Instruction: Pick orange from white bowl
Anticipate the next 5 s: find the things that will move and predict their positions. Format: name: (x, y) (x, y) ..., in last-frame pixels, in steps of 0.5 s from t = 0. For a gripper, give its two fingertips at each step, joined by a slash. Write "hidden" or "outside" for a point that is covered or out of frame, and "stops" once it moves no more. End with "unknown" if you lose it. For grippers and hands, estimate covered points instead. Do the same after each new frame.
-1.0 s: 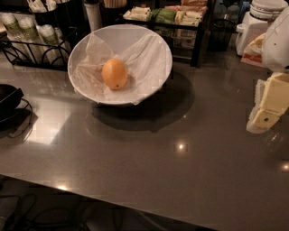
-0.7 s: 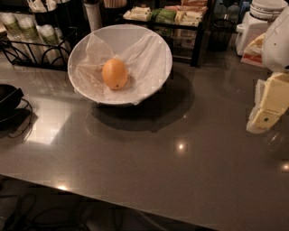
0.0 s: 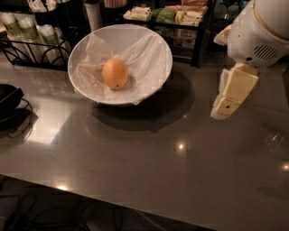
robot gripper with cream fingers: (216, 116)/(215, 41) (200, 114)/(203, 41) (184, 112)/(190, 41) (170, 110)/(179, 41) (162, 107)/(173, 42) (152, 99)/(169, 35) (142, 91)/(162, 30) (132, 87)/(152, 28) (121, 86)/(137, 30) (115, 85)/(124, 33) (115, 84)/(122, 38)

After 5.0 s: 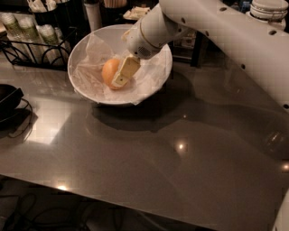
orange: (115, 74) (115, 74) (115, 74) (115, 74) (114, 74) (114, 74) (114, 74) (114, 74) (114, 74) (112, 72) (107, 65)
robot gripper with cream fingers: (115, 84)/(122, 38) (114, 86)/(121, 45) (112, 88)/(118, 52) (111, 90)/(116, 57) (111, 92)/(115, 58) (111, 93)/(115, 59) (111, 92)/(115, 60) (112, 90)/(116, 62) (112, 90)/(116, 62) (110, 89)/(114, 59) (106, 85)/(110, 49)

